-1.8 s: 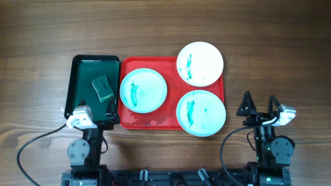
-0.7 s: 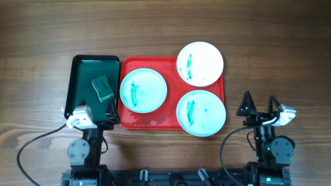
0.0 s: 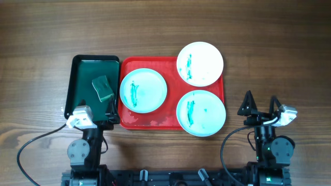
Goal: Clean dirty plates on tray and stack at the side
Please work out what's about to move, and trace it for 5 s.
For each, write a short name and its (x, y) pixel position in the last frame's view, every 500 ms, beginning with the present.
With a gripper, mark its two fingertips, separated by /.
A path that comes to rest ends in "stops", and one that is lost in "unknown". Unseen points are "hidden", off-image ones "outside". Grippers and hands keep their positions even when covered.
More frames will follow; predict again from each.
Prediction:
robot's left gripper: (85, 99)/(111, 97) (85, 99)/(111, 97) (85, 99)/(111, 97) (85, 99)/(111, 97) (81, 97)/(108, 95) (78, 98)/(106, 95) (74, 92)/(103, 87) (80, 90)/(108, 84) (85, 79)/(112, 72) (88, 79)/(114, 70) (76, 84)/(101, 73)
robot's right gripper: (249, 91)/(272, 96) (249, 91)/(272, 96) (249, 91)/(272, 96) (248, 92)/(272, 96) (245, 92)/(271, 93) (240, 93)/(268, 89) (237, 87)/(265, 82) (229, 71)/(254, 66) (187, 78)/(205, 72) (162, 87)/(182, 81) (165, 81)/(176, 80)

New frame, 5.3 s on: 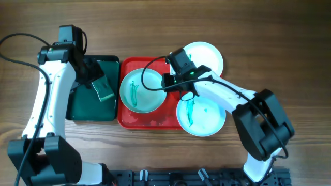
green sponge: (103, 88) (103, 88) (103, 88) (103, 90) (110, 83) (124, 82) (141, 91) (148, 90) (152, 87) (139, 88) (151, 101)
light blue plate: (143, 90) (143, 90) (143, 90) (143, 90) (146, 90) (149, 91) (149, 93) (150, 92) (150, 90) (146, 94) (148, 93)
robot's left gripper: (78, 86)/(98, 76) (82, 82)/(93, 75) (96, 85)/(103, 82) (105, 87)/(105, 87) (102, 71)/(102, 71) (130, 81)/(130, 81) (143, 89)/(143, 89) (142, 97)/(142, 97) (152, 86)/(152, 86) (136, 85)/(136, 85) (152, 101)/(152, 101)
robot's right gripper: (162, 84)/(170, 83) (163, 84)/(164, 84) (164, 84)/(164, 84) (164, 85)/(164, 85) (168, 86)/(168, 86) stops

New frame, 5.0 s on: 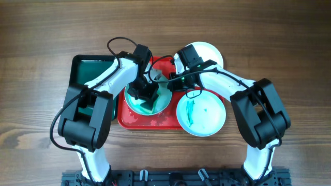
green sponge: (151, 101) (132, 95) (148, 85) (144, 87) (137, 92) (130, 97) (136, 79) (109, 72) (101, 71) stops
light blue plate: (148, 93) (145, 91) (148, 90) (147, 91) (146, 93) (145, 95) (146, 92) (143, 93) (148, 84) (156, 71) (159, 66)
robot's left gripper: (152, 101)/(152, 101) (126, 92)/(126, 92) (150, 82)/(150, 82) (135, 86)/(135, 86) (158, 90)/(158, 90) (130, 94)/(130, 94) (141, 76)/(141, 76) (105, 63)/(105, 63) (96, 63)/(96, 63) stops
robot's right gripper: (168, 87)/(168, 87) (166, 87)/(166, 87) (169, 87)/(169, 87) (166, 89)/(166, 89) (167, 89)/(167, 89) (166, 89)/(166, 89) (167, 89)/(167, 89) (164, 94)/(165, 94) (180, 82)/(180, 82) (181, 69)/(181, 69) (174, 60)/(174, 60)

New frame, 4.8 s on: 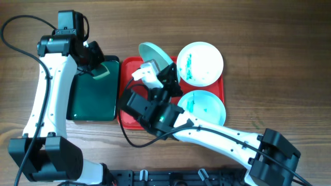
light blue plate: (159, 63) (159, 69) (168, 68) (219, 62) (250, 64) (251, 72) (252, 80) stops
light blue plate: (201, 113) (201, 113) (201, 113) (201, 113) (201, 113) (201, 113) (201, 113) (197, 115) (194, 115) (180, 107) (158, 97)
robot's right gripper: (174, 63)/(174, 63) (174, 60)/(174, 60) (173, 71)/(174, 71) (252, 60)/(252, 60) (273, 86)/(274, 86) (259, 95)/(269, 103) (225, 109)/(233, 112) (219, 118)/(219, 118) (218, 117)/(219, 117) (205, 106)/(205, 106) (179, 96)/(179, 96)

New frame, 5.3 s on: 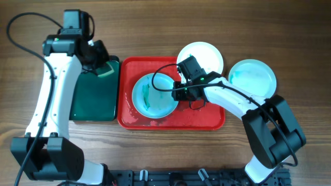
green sponge: (104, 68) (120, 77) (136, 87) (139, 92) (140, 93) (154, 96) (152, 97) (144, 98) (143, 102) (149, 100) (147, 87)
robot's left gripper: (102, 61)/(102, 61) (131, 68)/(131, 68) (135, 83)/(135, 83) (139, 88)/(139, 88) (139, 88)/(139, 88) (159, 92)/(159, 92) (152, 83)/(152, 83) (139, 90)/(139, 90) (144, 100)/(144, 100) (156, 102)/(156, 102) (141, 78)/(141, 78)
robot's right gripper: (173, 94)/(180, 95) (175, 93)/(175, 93) (175, 94)/(175, 94) (171, 91)/(178, 91) (175, 91)/(175, 91) (175, 91)/(175, 91) (175, 90)/(175, 90) (172, 92)/(172, 92) (173, 92)/(173, 92) (174, 91)/(175, 91) (175, 89)/(175, 89)

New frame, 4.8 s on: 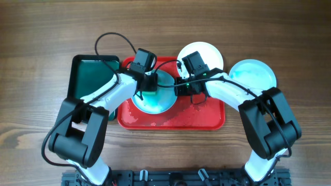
green sponge: (149, 88) (145, 87) (155, 86) (138, 92) (147, 105) (153, 89) (140, 78) (126, 68) (128, 69) stops
light blue plate: (154, 91) (152, 94) (152, 95) (148, 98) (152, 101) (150, 97) (149, 96) (148, 95) (173, 86) (172, 86) (164, 89)
robot's left gripper: (150, 82)/(150, 82) (141, 81)/(141, 81) (164, 82)/(164, 82) (132, 90)/(132, 90) (152, 103)/(152, 103) (153, 84)/(153, 84) (137, 56)/(137, 56) (125, 60)/(125, 60) (127, 61)/(127, 61) stops
robot's right gripper: (175, 90)/(175, 90) (174, 90)/(174, 90) (175, 90)/(175, 90) (171, 92)/(171, 92) (172, 92)/(172, 92) (172, 91)/(172, 91) (170, 92)/(175, 92) (170, 94)/(170, 94) (197, 80)/(197, 80) (195, 77)/(195, 77) (186, 74)/(186, 74)

